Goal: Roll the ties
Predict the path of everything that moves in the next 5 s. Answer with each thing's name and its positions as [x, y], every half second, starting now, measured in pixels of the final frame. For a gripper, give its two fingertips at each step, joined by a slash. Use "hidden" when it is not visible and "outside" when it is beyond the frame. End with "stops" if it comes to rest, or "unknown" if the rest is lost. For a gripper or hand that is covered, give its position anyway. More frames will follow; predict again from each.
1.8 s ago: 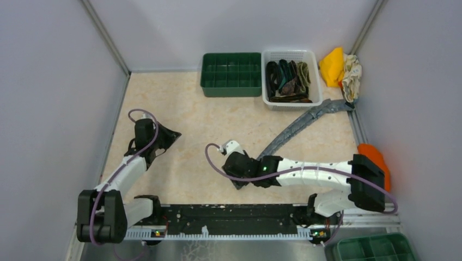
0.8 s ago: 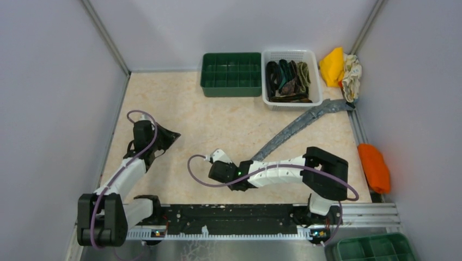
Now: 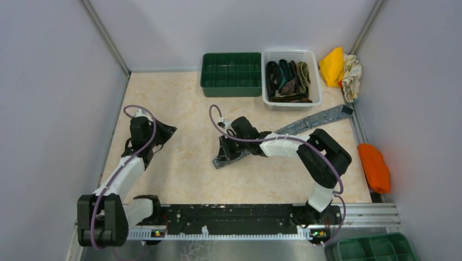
grey patterned tie: [287, 131] [292, 129] [294, 128] stops
robot's left gripper: [175, 128]/[175, 128] [206, 129]/[206, 129] [223, 136]/[223, 136] [228, 143]/[228, 143] [234, 154]/[234, 154] [235, 158]/[235, 158] [222, 134]/[222, 134] [184, 136]/[184, 136] stops
robot's right gripper: [217, 161]/[218, 161] [232, 155]/[233, 155] [242, 155]/[244, 155] [242, 152]/[246, 150] [242, 150]/[245, 149] [244, 150]/[246, 150] [240, 149]/[246, 146] [225, 151]/[232, 146] [228, 157]/[235, 151] [230, 164]/[239, 156] [237, 161]/[240, 159]

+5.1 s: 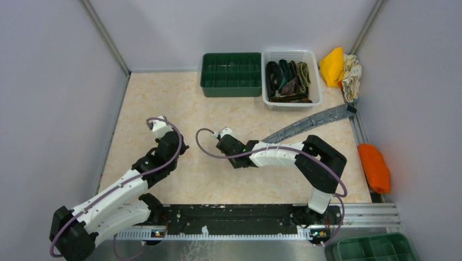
grey patterned tie: [297, 127] [277, 137] [282, 135] [285, 133] [273, 140] stops
robot's left gripper: [181, 137]/[181, 137] [171, 129]/[171, 129] [185, 128]/[185, 128] [196, 128]/[196, 128] [194, 124]/[194, 124] [192, 125]/[192, 125] [197, 129]/[197, 129] [204, 133]/[204, 133] [214, 151]/[214, 151] [220, 164]/[220, 164] [221, 168]/[221, 168]
robot's right gripper: [236, 161]/[238, 159] [209, 160]/[211, 159] [219, 162]/[220, 163] [224, 160]/[225, 160] [210, 163]/[211, 163] [210, 165]/[211, 166] [219, 165]/[223, 167] [227, 161]/[232, 161] [232, 156]/[233, 156] [230, 183]/[231, 183] [223, 180]/[223, 180]

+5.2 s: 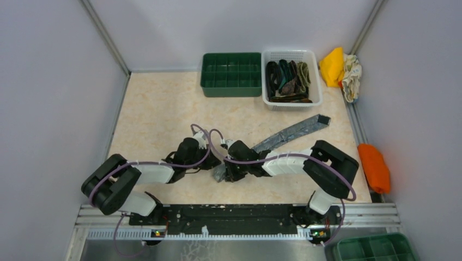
robot's left gripper: [220, 162]/[220, 162] [194, 141]/[194, 141] [188, 141]/[188, 141] [165, 130]/[165, 130] [168, 137]/[168, 137] [170, 136]/[170, 136] [172, 136]/[172, 136] [177, 133]/[177, 133] [188, 128]/[188, 128] [214, 129]/[214, 129] [220, 137]/[220, 137]
robot's right gripper: [226, 179]/[226, 179] [242, 162]/[259, 152] [238, 158]/[256, 145] [216, 188]/[229, 172] [209, 190]/[221, 173] [216, 184]/[228, 168] [217, 181]/[226, 170] [218, 174]/[224, 169] [220, 171]/[224, 169] [224, 165]/[226, 164] [231, 161]/[233, 162]

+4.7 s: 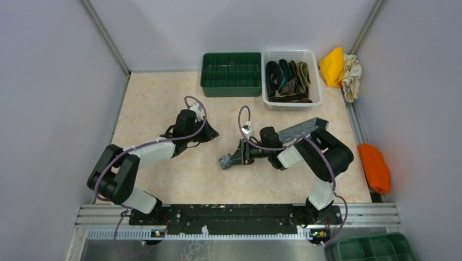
robot's left gripper: [218, 134]/[218, 134] [224, 137]/[224, 137] [226, 140]/[226, 140] [230, 144]/[230, 144] [233, 149]/[233, 149] [211, 133]/[211, 133] [169, 127]/[169, 127] [167, 131]/[167, 131] [171, 131]/[171, 131] [177, 129]/[177, 129] [197, 129]/[197, 129]
robot's right gripper: [226, 163]/[229, 163] [234, 162]/[238, 163] [242, 158]/[245, 157] [242, 169]/[242, 169] [235, 164]/[236, 164] [241, 165]/[242, 164] [220, 165]/[232, 154] [221, 167]/[234, 155] [226, 158]/[238, 150] [225, 157]/[234, 152] [227, 156]/[234, 154]

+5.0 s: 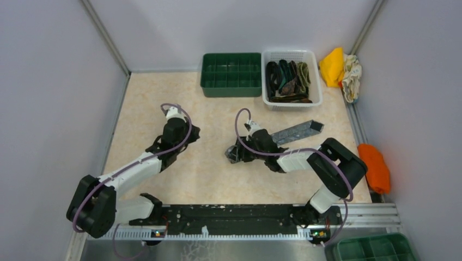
robot's left gripper: [199, 129]/[199, 129] [217, 128]/[217, 128] [225, 132]/[225, 132] [235, 136]/[235, 136] [242, 139]/[242, 139] [245, 145]/[245, 145] [243, 143]/[243, 143] [197, 127]/[197, 127] [187, 131]/[187, 131] [188, 134]/[188, 134] [190, 133]/[190, 133]
robot's right gripper: [228, 155]/[235, 154] [234, 155]/[242, 156] [243, 150]/[253, 150] [251, 148]/[261, 148] [251, 158]/[254, 158] [248, 163]/[251, 163] [248, 160]/[250, 159] [233, 153]/[244, 147] [234, 160]/[247, 149] [242, 155]/[256, 146] [249, 149]/[257, 145]

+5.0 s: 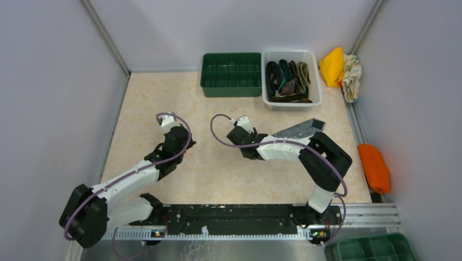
grey patterned tie: [283, 136] [260, 140] [258, 140] [266, 137] [270, 136] [275, 134] [279, 132] [281, 131] [282, 131] [271, 142] [270, 143]
robot's left gripper: [190, 133]/[190, 133] [193, 128]/[193, 128] [205, 129]/[205, 129] [215, 129]/[215, 129] [223, 131]/[223, 131] [232, 128]/[232, 128] [228, 125]/[228, 125] [255, 124]/[255, 124] [261, 137]/[261, 137] [248, 141]/[248, 141] [247, 141]/[247, 141]
robot's right gripper: [249, 149]/[257, 145] [223, 155]/[229, 154] [224, 154]/[233, 153] [231, 153]/[247, 151] [242, 150]/[260, 146] [257, 141]/[273, 138] [259, 135]/[274, 132] [270, 155]/[272, 154] [262, 151]/[263, 151] [242, 154]/[242, 154] [250, 158]/[254, 157]

